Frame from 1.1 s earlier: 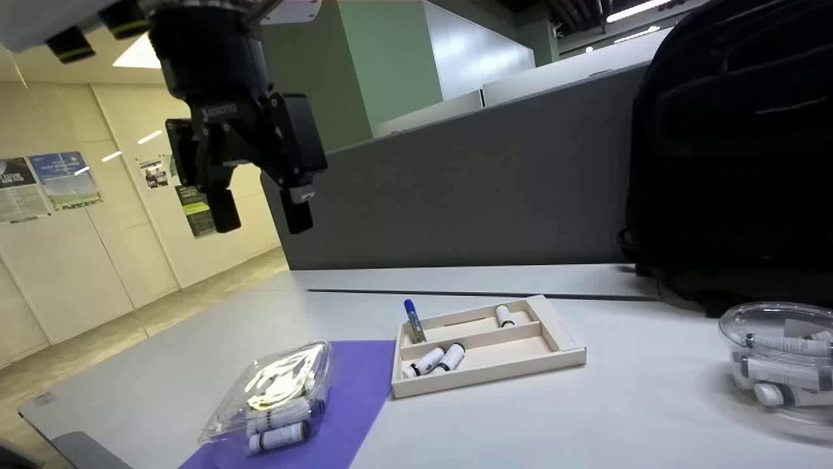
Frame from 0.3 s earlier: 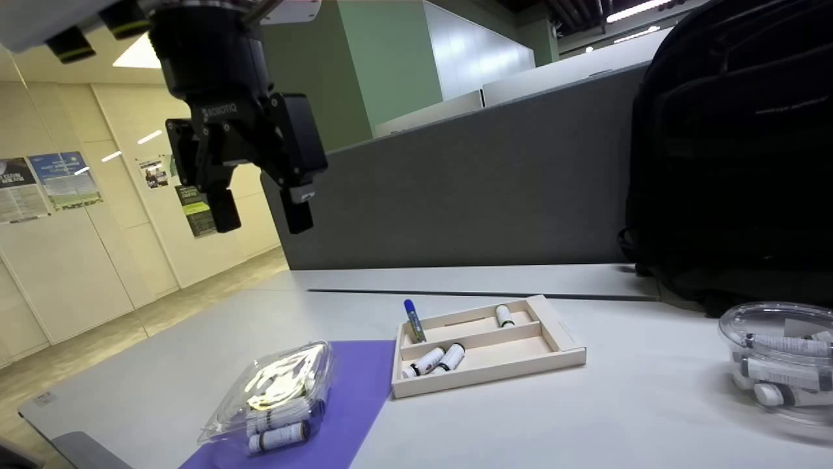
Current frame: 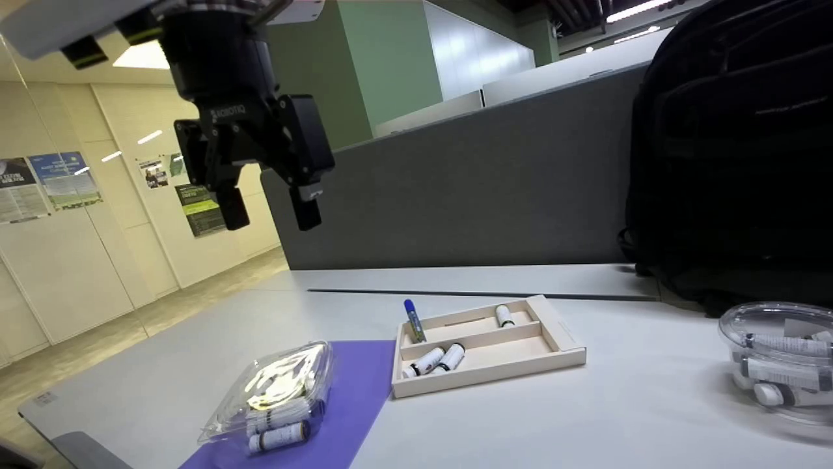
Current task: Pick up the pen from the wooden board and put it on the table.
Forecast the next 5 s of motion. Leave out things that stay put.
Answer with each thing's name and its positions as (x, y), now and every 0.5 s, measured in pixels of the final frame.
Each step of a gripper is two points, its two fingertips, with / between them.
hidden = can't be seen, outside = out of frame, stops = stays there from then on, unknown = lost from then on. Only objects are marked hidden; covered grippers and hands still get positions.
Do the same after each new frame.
gripper: (311, 226)/(244, 227) (354, 228)/(294, 235) (417, 218)/(367, 234) (422, 219)/(372, 236) (428, 232)/(379, 248) (439, 254)/(395, 273) (437, 279)/(396, 296) (432, 293)/(391, 309) (425, 298)/(385, 310) (419, 303)/(399, 309) (416, 301)/(407, 304)

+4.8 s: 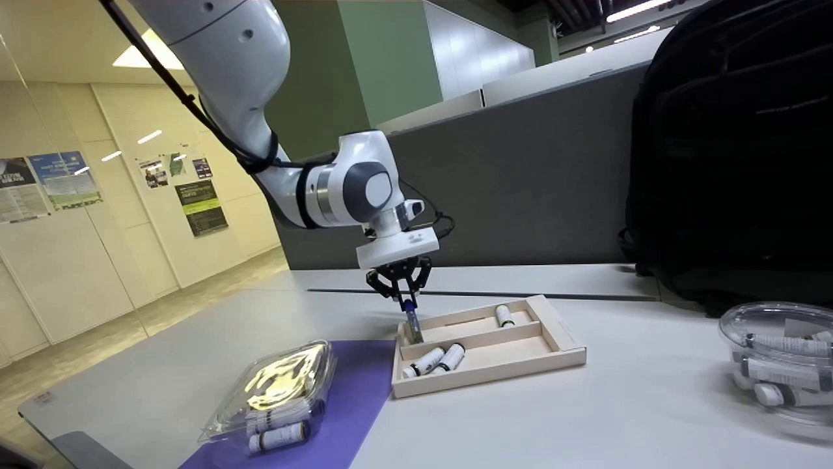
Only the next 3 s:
marker pen with blue cap: (413, 324) (405, 310) (379, 309) (369, 332) (370, 341) (371, 351) (372, 357)
gripper: (415, 305)/(406, 308) (408, 286)/(399, 289) (378, 286)/(368, 288) (369, 312)/(359, 315) (376, 318)/(348, 325) (390, 277)/(346, 287) unknown

